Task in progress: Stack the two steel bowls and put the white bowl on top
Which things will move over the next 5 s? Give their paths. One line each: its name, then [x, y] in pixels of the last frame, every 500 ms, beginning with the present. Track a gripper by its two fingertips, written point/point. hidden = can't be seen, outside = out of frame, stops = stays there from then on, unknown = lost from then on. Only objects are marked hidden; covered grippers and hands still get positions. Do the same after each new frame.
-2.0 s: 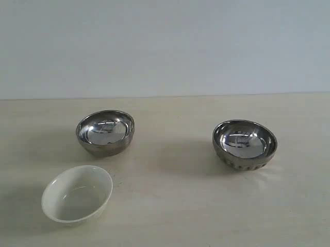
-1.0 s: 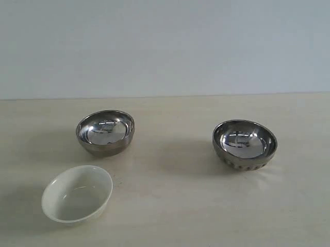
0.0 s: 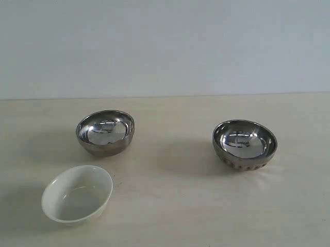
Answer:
smooth steel bowl: [105, 133] [105, 133] [105, 133] [105, 133] [105, 133] [106, 132] [100, 139] [119, 112] [152, 129] [170, 184] [167, 196]
robot's right gripper: outside [307, 80]/outside [257, 92]/[295, 102] [135, 114]/[169, 117] [113, 134]/[145, 138] [113, 140]/[142, 148] [127, 143]/[128, 143] [131, 108]/[132, 108] [183, 116]/[183, 116] [198, 172]/[199, 172] [195, 183]/[196, 183]

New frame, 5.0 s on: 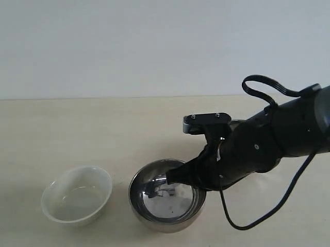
steel bowl with dimpled base: [244, 145] [244, 145] [244, 145] [244, 145] [244, 145] [244, 145] [244, 145] [245, 145] [246, 145] [249, 145] [255, 136]
robot's right gripper: [195, 183]/[196, 183] [194, 180]/[194, 180] [193, 180]/[194, 179] [195, 184]/[195, 183] [180, 183]/[206, 179] [204, 127]/[232, 128] [258, 140]/[288, 142] [271, 129]/[300, 134] [260, 149]/[282, 154] [269, 154]/[270, 154] [281, 136]/[282, 136]

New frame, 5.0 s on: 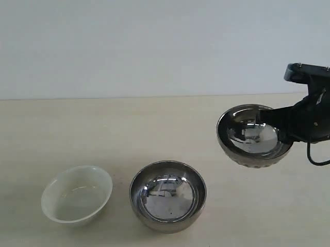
steel bowl with dimpled base: [255, 136] [190, 156] [174, 172] [167, 178] [163, 186] [163, 188] [166, 195] stops
robot's right gripper: [281, 136]/[282, 136] [221, 148]/[222, 148] [201, 164]/[202, 164] [200, 169]/[201, 169] [189, 173]/[190, 173] [189, 177]/[190, 177] [176, 175]/[199, 173] [174, 151]/[195, 148] [191, 164]/[191, 164] [191, 172]/[191, 172] [147, 145]/[151, 144]

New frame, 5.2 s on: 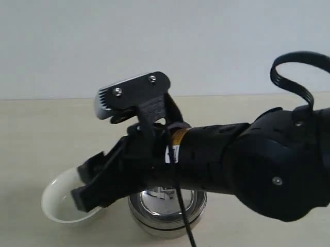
smooth steel bowl: [167, 202] [167, 202] [167, 202] [167, 202] [167, 202] [167, 202] [167, 202] [167, 202] [167, 202] [165, 203] [161, 205]
steel bowl with dimpled base: [167, 196] [167, 196] [167, 196] [167, 196] [167, 196] [167, 196] [167, 196] [167, 196] [167, 196] [164, 197] [161, 198]
white ceramic bowl: [77, 195] [77, 195] [77, 195] [77, 195] [85, 195] [74, 183] [96, 163] [139, 162] [163, 182] [163, 190] [161, 194]
robot's right gripper: [85, 172]/[123, 149] [29, 239]/[69, 194] outside/[58, 210] outside/[72, 208] [57, 235]/[64, 225] [42, 218]/[42, 218] [27, 188]/[27, 188] [118, 184]/[118, 183] [144, 209]/[144, 208] [138, 208]/[139, 207] [130, 203]/[139, 191]

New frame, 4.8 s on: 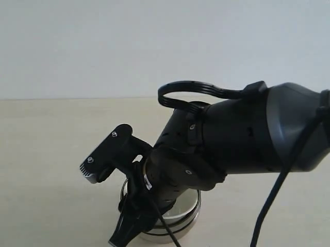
robot's right gripper: [130, 219]/[146, 195] [132, 185]/[132, 185] [120, 224]/[120, 224] [111, 195]/[111, 195] [116, 202]/[116, 202] [125, 175]/[125, 175] [135, 177]/[135, 177] [147, 188]/[147, 188] [160, 200]/[160, 199] [159, 203]/[159, 203] [163, 160]/[163, 160]

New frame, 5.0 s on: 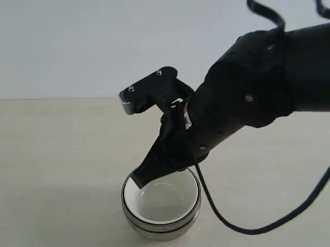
robot's right gripper: [163, 160]/[163, 160] [215, 143]/[215, 143] [316, 61]/[316, 61] outside outside outside outside outside outside outside outside

